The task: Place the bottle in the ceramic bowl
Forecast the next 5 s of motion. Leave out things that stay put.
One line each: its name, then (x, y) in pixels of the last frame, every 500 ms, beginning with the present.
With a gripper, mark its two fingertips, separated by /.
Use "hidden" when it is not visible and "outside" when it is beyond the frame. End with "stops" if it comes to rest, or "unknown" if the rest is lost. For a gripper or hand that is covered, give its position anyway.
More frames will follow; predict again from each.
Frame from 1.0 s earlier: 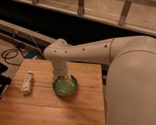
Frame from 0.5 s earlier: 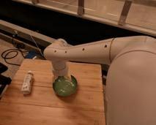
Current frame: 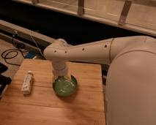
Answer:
white plastic bottle: (28, 83) (28, 83) (28, 83) (28, 83) (28, 83) (28, 83) (28, 83) (28, 83) (28, 83) (28, 82) (28, 80)
robot's right gripper: (54, 82)/(70, 80) (54, 81)/(70, 80) (45, 75)/(60, 73) (40, 74)/(54, 72) (37, 76)/(51, 73) (24, 79)/(39, 75) (21, 82)/(35, 78) (22, 84)/(36, 80) (20, 85)/(34, 82) (25, 87)/(32, 84) (28, 83)/(29, 82)

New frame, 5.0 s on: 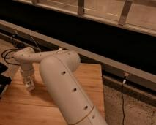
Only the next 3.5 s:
white plastic bottle: (28, 80) (34, 72) (49, 72) (52, 73) (58, 74) (66, 77) (68, 80) (68, 80)
robot's right gripper: (28, 83)/(29, 82) (32, 76)/(33, 75) (48, 76)/(49, 76) (51, 76)/(52, 76) (55, 76)/(56, 75) (66, 80)/(67, 80) (65, 82)/(70, 83) (61, 81)/(75, 83)

